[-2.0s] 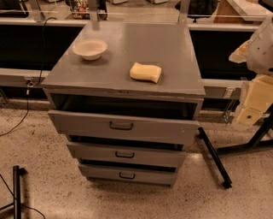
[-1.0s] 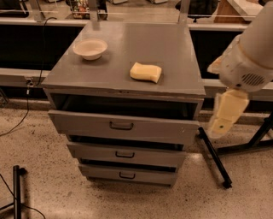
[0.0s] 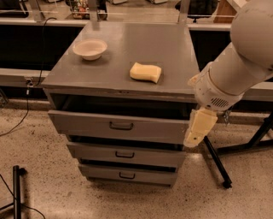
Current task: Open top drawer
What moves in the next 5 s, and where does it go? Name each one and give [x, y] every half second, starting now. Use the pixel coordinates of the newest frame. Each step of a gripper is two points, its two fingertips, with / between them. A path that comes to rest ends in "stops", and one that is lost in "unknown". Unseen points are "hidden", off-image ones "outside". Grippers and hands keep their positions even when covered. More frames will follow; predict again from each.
grey top drawer: [124, 119] [124, 119] [124, 119] [124, 119] [124, 119] [124, 119] [124, 119] [123, 120] [123, 121] [122, 124] [121, 128]
robot gripper: [188, 83]/[189, 145] [185, 95]/[188, 154] [184, 101]/[187, 157] [182, 105]/[186, 157] [181, 108]/[184, 155] [180, 111]/[183, 154] [180, 115]/[182, 152] [180, 117]/[182, 153] [180, 120]/[182, 154] [181, 127]/[184, 158] [181, 133]/[186, 165]

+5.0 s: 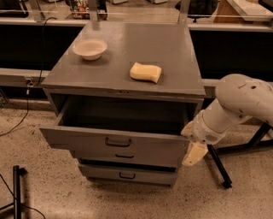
robot gripper: [181, 133]/[186, 165] [181, 140]/[186, 171] [180, 138]/[186, 173] [180, 130]/[186, 172] [178, 114]/[184, 166] [169, 114]/[173, 150] [163, 115]/[165, 140] [158, 118]/[161, 134] [154, 121]/[156, 127] [146, 130]/[147, 135] [140, 133]/[142, 138]

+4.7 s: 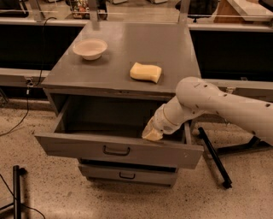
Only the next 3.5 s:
grey top drawer: [120, 133] [120, 133] [120, 133] [120, 133] [119, 136] [118, 141] [117, 147] [116, 152]
robot gripper: [143, 133]/[145, 138] [139, 133]/[141, 138] [136, 132]/[137, 137] [131, 134]/[132, 138] [125, 141]/[127, 145] [121, 149]/[124, 153] [119, 158]/[122, 162] [118, 165]/[120, 169]

